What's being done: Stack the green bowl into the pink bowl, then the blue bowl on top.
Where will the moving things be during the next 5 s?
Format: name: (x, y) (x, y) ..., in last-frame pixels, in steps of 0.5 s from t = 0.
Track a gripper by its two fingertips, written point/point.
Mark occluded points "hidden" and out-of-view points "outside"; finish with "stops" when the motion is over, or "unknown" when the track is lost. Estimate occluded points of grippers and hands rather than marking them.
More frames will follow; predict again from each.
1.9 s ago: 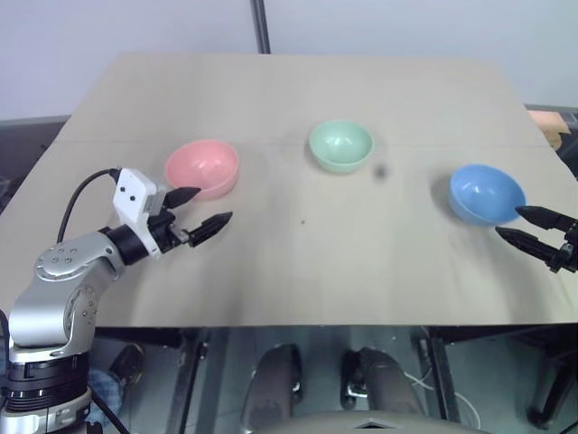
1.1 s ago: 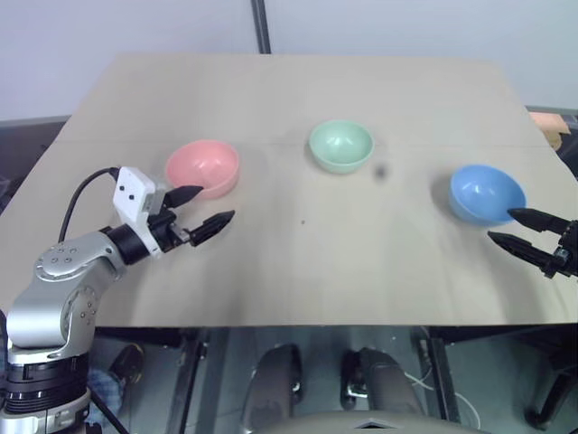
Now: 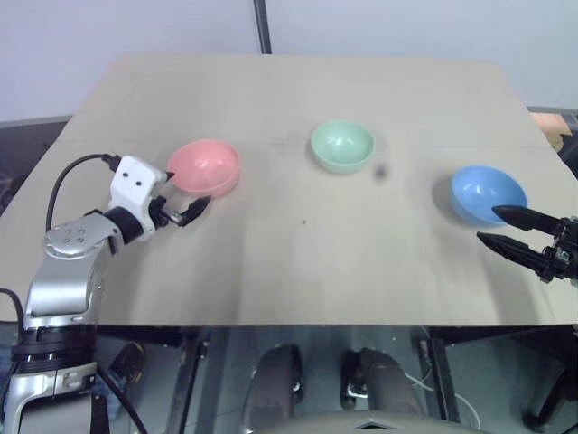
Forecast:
pink bowl: (202, 169) (202, 169) (196, 168) (270, 188) (321, 226) (327, 227) stops
green bowl: (342, 146) (342, 146) (342, 146) (342, 146) (342, 146) (342, 146) (342, 146) (342, 146) (342, 146) (331, 137) (326, 132)
left gripper: (175, 174)/(212, 196) (201, 173)/(227, 205) (210, 190)/(220, 198) (262, 215)/(270, 223) (311, 258)/(308, 263) (324, 225)/(303, 261) (279, 173)/(284, 217) (288, 149)/(291, 189) (331, 155)/(326, 184) (327, 161)/(325, 174) (318, 160)/(317, 169)
right gripper: (491, 208)/(476, 233) (492, 210)/(476, 236) (493, 212)/(477, 239) (493, 212)/(477, 239) (492, 210)/(475, 236) (493, 211)/(475, 237) (485, 207)/(467, 232) (472, 203)/(457, 229) (486, 208)/(468, 233) (491, 206)/(472, 231) (491, 207)/(472, 232)

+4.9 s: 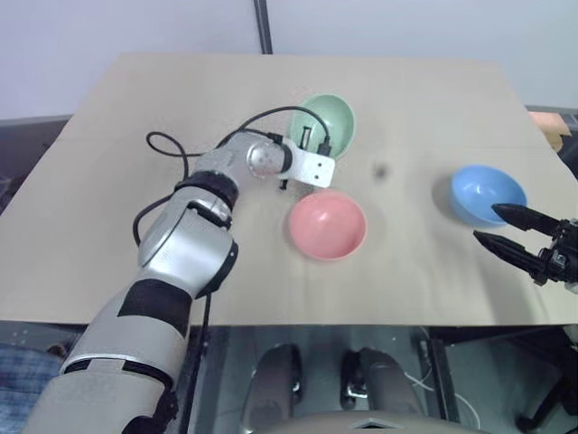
green bowl: (322, 128) (342, 145) (354, 201) (343, 208) (333, 216) (326, 221) stops
blue bowl: (488, 195) (488, 195) (488, 195) (488, 195) (488, 195) (488, 195) (489, 195) (490, 194) (419, 176) (350, 171) (327, 209)
left gripper: (317, 156)/(317, 165) (321, 176)/(318, 182) (326, 231)/(322, 237) (311, 197)/(304, 222) (296, 163)/(285, 207) (271, 131)/(262, 186) (244, 132)/(242, 182) (217, 133)/(221, 177) (215, 134)/(219, 176) (222, 132)/(226, 174) (227, 133)/(231, 175)
right gripper: (491, 206)/(472, 231) (490, 208)/(472, 233) (490, 206)/(472, 231) (488, 203)/(469, 228) (486, 201)/(466, 224) (484, 194)/(464, 214) (480, 201)/(463, 215) (476, 208)/(462, 216) (411, 200)/(399, 213) (346, 205)/(341, 219) (320, 186)/(323, 233)

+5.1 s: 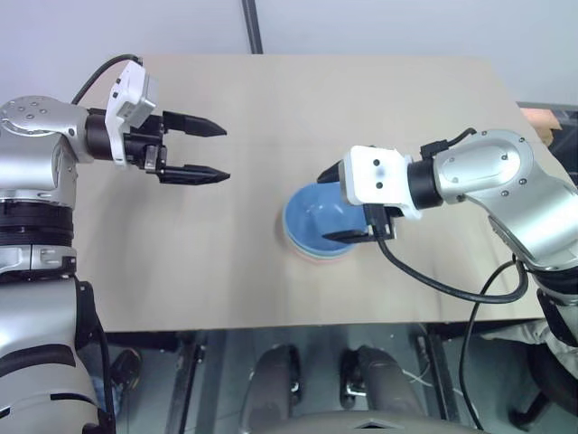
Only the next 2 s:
left gripper: (228, 134)/(231, 175) (231, 153)/(236, 191) (225, 157)/(234, 191) (218, 171)/(228, 205) (222, 176)/(230, 213)
right gripper: (316, 181)/(322, 236) (403, 160)/(387, 208) (471, 174)/(449, 217) (482, 178)/(463, 222) (481, 178)/(463, 221)

